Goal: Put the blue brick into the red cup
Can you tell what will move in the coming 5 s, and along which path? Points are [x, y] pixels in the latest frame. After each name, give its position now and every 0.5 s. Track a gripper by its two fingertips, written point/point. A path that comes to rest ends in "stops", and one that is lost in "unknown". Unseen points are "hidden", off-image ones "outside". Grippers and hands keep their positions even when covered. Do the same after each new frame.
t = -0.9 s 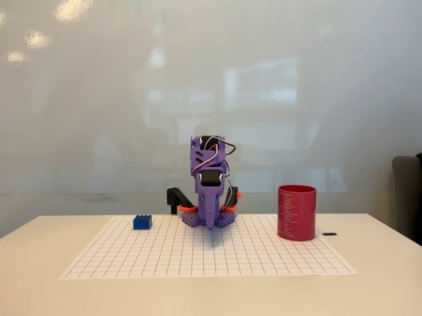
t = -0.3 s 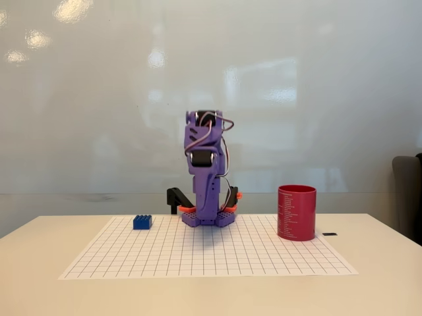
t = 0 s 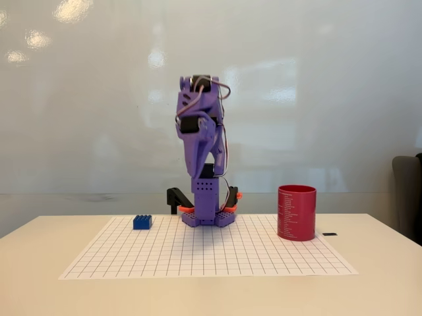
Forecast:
blue brick: [142, 222] [142, 222] [142, 222] [142, 222] [142, 222] [142, 222] [145, 223] [150, 224] [141, 211] [109, 147] [178, 88]
gripper: [195, 179]/[195, 179] [147, 173]/[147, 173] [151, 191]/[151, 191] [147, 204]/[147, 204] [145, 206]/[145, 206] [155, 205]/[128, 201] [160, 221]/[135, 220] [161, 225]/[150, 225] [153, 215]/[142, 214] [115, 153]/[107, 145] [158, 72]/[150, 60]

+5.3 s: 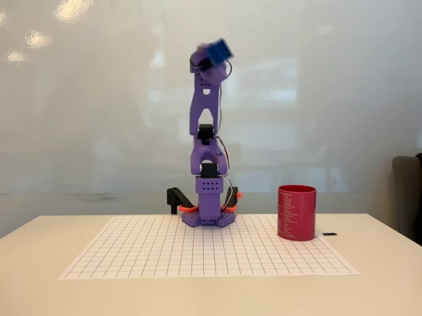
blue brick: [219, 52] [287, 115] hidden hidden hidden hidden hidden hidden hidden hidden hidden
gripper: [217, 69]/[209, 54] [285, 133]/[289, 123] [294, 167]/[304, 163] [294, 179]/[304, 175] [289, 176]/[318, 164] [293, 179]/[294, 179] [299, 184]/[299, 184] [199, 106]/[199, 106] [197, 111]/[197, 111] [215, 200]/[215, 200] [214, 230]/[214, 230]

